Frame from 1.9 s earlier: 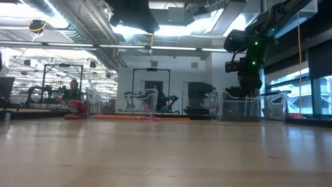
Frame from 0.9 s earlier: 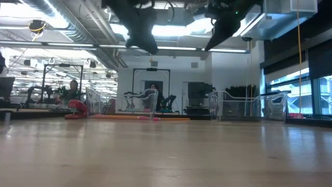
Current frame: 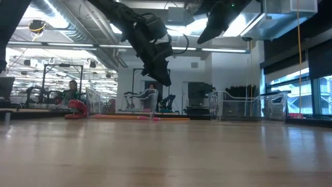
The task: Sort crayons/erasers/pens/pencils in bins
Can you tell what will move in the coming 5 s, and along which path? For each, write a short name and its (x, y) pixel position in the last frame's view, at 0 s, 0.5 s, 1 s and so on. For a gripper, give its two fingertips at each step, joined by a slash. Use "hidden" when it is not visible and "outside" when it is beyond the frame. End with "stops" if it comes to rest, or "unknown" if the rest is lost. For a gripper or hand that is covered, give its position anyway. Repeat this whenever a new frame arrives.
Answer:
robot's left gripper: (167, 86)/(169, 85) (168, 73)/(170, 72) (167, 56)/(169, 54) (170, 79)/(172, 77) (170, 88)/(172, 87) (169, 90)/(171, 89) (174, 90)/(176, 89) (168, 101)/(172, 101) (166, 102)/(168, 102) (162, 102)/(162, 103) (163, 103)/(164, 104)

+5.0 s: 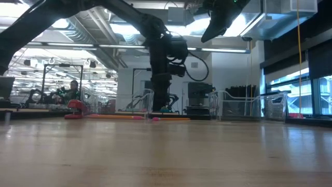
clear plastic bin: (117, 104) (117, 104) (116, 104) (114, 104) (113, 104) (113, 104) (113, 104) (113, 104) (112, 104) (110, 104) (109, 104)
orange pencil with pink eraser cap: (116, 117) (116, 117) (114, 117) (112, 117) (112, 117) (112, 117) (112, 117) (112, 117) (110, 117) stops
robot's left gripper: (163, 103)/(164, 104) (162, 104)/(161, 104) (160, 105)/(158, 105) (157, 110)/(157, 110) (158, 111)/(158, 111) (160, 106)/(157, 108) (165, 106)/(166, 106) (163, 109)/(164, 110) (159, 116)/(160, 117) (155, 116)/(157, 117) (156, 120)/(157, 121)

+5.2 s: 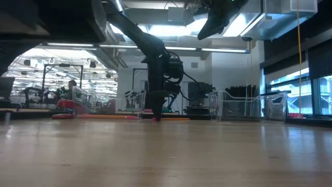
orange pencil with pink eraser cap: (171, 119) (177, 120) (175, 115) (175, 106) (176, 89) (161, 74) (138, 62) (127, 61) (118, 73) (112, 92) (110, 104)
robot's left gripper: (156, 120)/(157, 121) (158, 120)/(158, 121) (154, 119)/(154, 119) (157, 103)/(157, 103) (159, 96)/(159, 96) (146, 67)/(146, 67) (122, 59)/(122, 59) (110, 57)/(110, 57) (92, 65)/(92, 65) (95, 88)/(95, 88) (97, 98)/(97, 98)

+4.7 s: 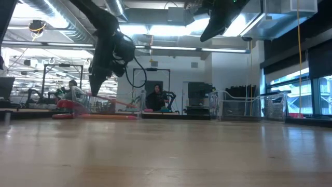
orange pencil with pink eraser cap: (111, 100) (109, 107) (108, 113) stops
robot's left gripper: (93, 94)/(93, 94) (96, 98)/(96, 98) (94, 97)/(94, 98) (100, 59)/(100, 59) (90, 24)/(90, 24) (87, 20)/(87, 20) (83, 19)/(83, 19) (92, 32)/(92, 32) (93, 43)/(93, 43) stops
robot's right gripper: (201, 39)/(201, 40) (201, 39)/(201, 40) (198, 36)/(198, 38) (203, 28)/(203, 29) (238, 4)/(238, 4) outside outside (275, 2)/(275, 2) (259, 39)/(259, 39) (258, 48)/(257, 48) (258, 48)/(257, 49)

